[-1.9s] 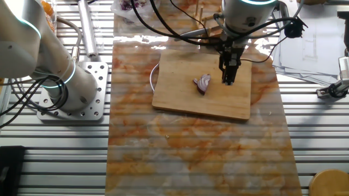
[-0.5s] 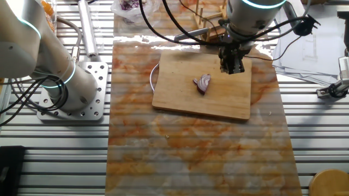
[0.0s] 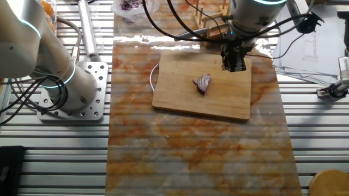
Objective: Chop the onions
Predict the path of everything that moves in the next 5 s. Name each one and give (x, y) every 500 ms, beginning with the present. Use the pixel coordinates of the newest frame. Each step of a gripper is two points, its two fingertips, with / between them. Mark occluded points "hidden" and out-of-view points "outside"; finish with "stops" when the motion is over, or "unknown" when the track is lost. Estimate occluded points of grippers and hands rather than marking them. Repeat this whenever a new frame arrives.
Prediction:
gripper: (225, 66)/(225, 68) (224, 67)/(224, 68) (224, 67)/(225, 68) (224, 67)/(225, 68) (218, 71)/(218, 71) (220, 64)/(220, 64) (223, 73)/(223, 73) (230, 50)/(230, 50) (233, 42)/(233, 42) stops

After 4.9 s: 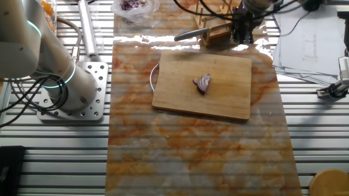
steel cleaver: (216, 34) (216, 34) (216, 34) (216, 34) (216, 34) (216, 34) (216, 34) (216, 34) (216, 34) (216, 30) (218, 24)
gripper: (233, 41)/(233, 41) (232, 40)/(233, 41) (227, 25)/(231, 34) (220, 25)/(224, 35) (218, 25)/(222, 34) (216, 28)/(219, 37) (214, 29)/(218, 38) (214, 29)/(217, 38) (215, 31)/(216, 36) (215, 32)/(215, 33) (219, 28)/(219, 29)

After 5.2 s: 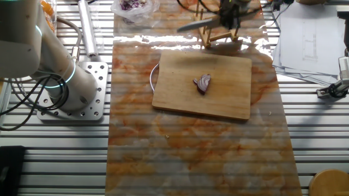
steel cleaver: (220, 20) (224, 6) (223, 22) (213, 52) (213, 59) (211, 60) (210, 59) (210, 59) (208, 62) (205, 65) (203, 66)
gripper: (220, 27)/(220, 28) (225, 12)/(225, 12) (225, 26)/(225, 27) (215, 55)/(215, 55) (213, 63)/(213, 63) (212, 63)/(212, 64) (211, 63)/(211, 64) (211, 64)/(211, 64) (208, 69)/(208, 69) (206, 70)/(206, 71) (205, 70)/(205, 71)

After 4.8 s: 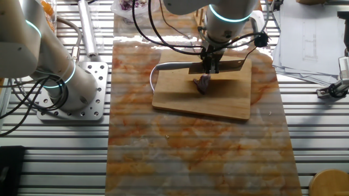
steel cleaver: (203, 66) (203, 66) (203, 68) (203, 69) (203, 70) (203, 70) (203, 70) (203, 73) (205, 74) stops
gripper: (205, 71)/(205, 71) (205, 71)/(205, 72) (205, 72)/(205, 73) (205, 75)/(205, 76) (204, 71)/(204, 71) (206, 73)/(206, 74) (205, 75)/(205, 75) (206, 79)/(206, 79) stops

